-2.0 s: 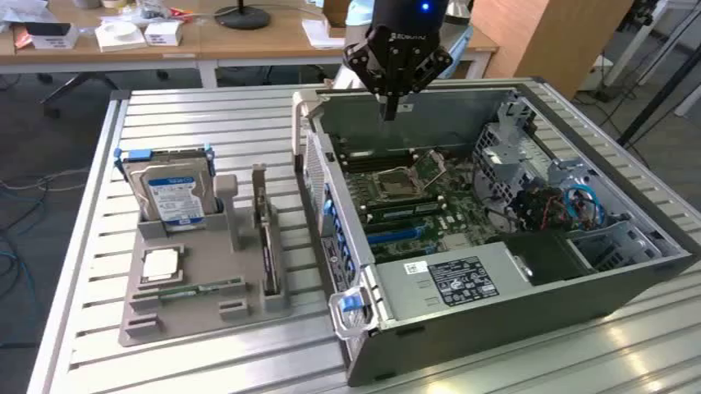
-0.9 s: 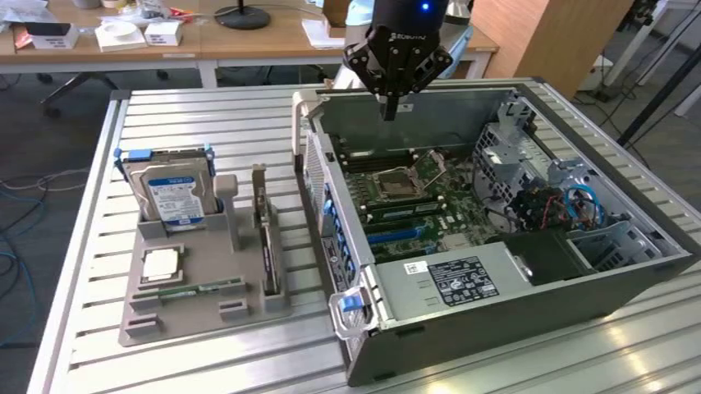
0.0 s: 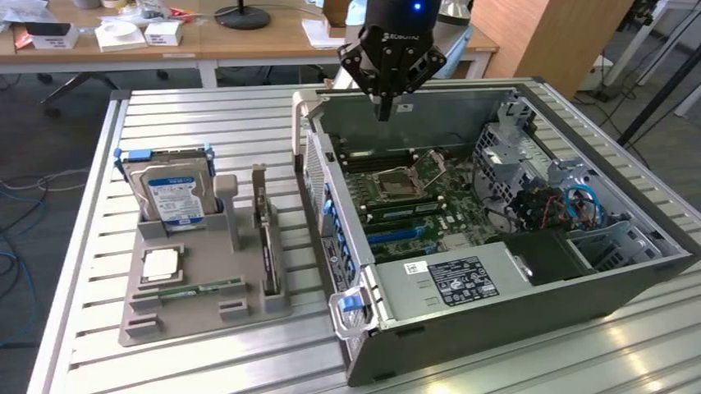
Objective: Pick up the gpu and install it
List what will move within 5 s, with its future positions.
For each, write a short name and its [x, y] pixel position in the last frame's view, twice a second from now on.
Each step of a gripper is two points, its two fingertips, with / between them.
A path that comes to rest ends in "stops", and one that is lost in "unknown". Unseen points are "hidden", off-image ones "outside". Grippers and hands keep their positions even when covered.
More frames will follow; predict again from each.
gripper: [378, 116]/[378, 116] [371, 117]/[371, 117] [363, 118]/[363, 118] [353, 119]/[353, 119] [344, 120]/[344, 120] [335, 121]/[335, 121] [326, 122]/[326, 122] [318, 123]/[317, 123] [307, 125]/[307, 125] [298, 126]/[298, 126] [291, 127]/[291, 127]

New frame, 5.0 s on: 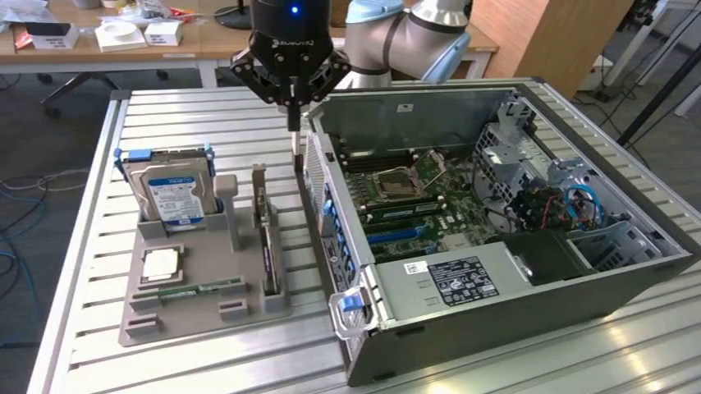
gripper: [291, 127]/[291, 127] [281, 128]/[281, 128] [271, 129]/[271, 129] [263, 130]/[263, 130] [260, 131]/[259, 131] [260, 131]/[259, 131] [259, 133]/[259, 133] [260, 138]/[260, 138] [260, 144]/[260, 144] [261, 150]/[261, 150] [261, 156]/[261, 156]

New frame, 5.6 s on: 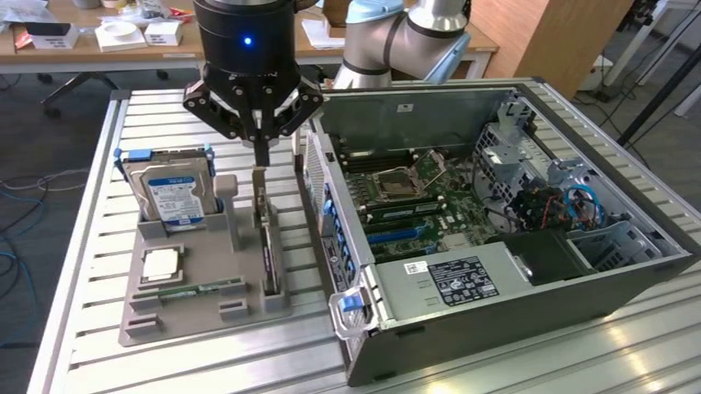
gripper: [261, 161]/[261, 161] [262, 161]/[261, 161] [261, 161]/[261, 161] [262, 161]/[261, 161] [270, 161]/[253, 162] [276, 160]/[247, 162] [276, 163]/[247, 165] [276, 169]/[248, 171] [276, 175]/[249, 176] [277, 180]/[249, 182] [277, 185]/[250, 187]

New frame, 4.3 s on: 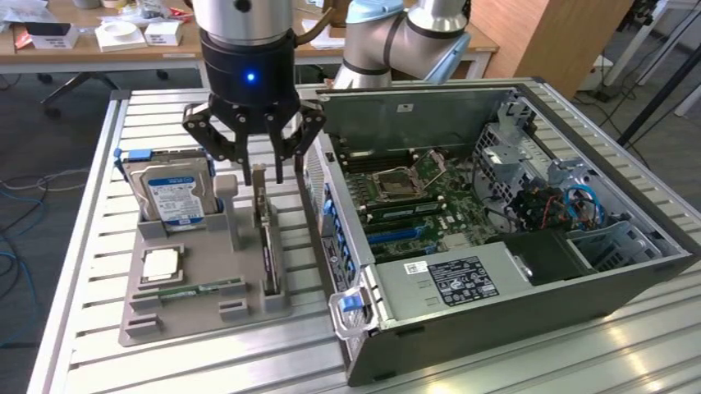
gripper: [277, 178]/[249, 180] [277, 183]/[250, 185] [277, 189]/[250, 191] [277, 194]/[251, 196] [277, 199]/[251, 201] [278, 203]/[252, 206] [278, 208]/[253, 210] [278, 213]/[253, 215] [278, 217]/[254, 219] stops

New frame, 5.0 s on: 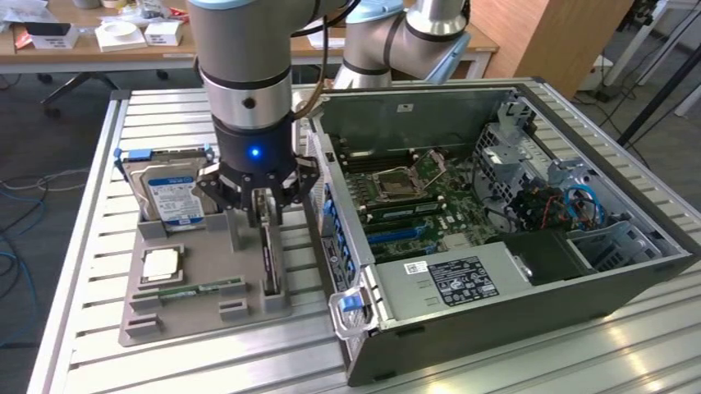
gripper: [277, 220]/[253, 222] [277, 221]/[252, 223] [277, 224]/[253, 227] [277, 225]/[253, 227] [277, 229]/[253, 231] [278, 231]/[253, 234] stops

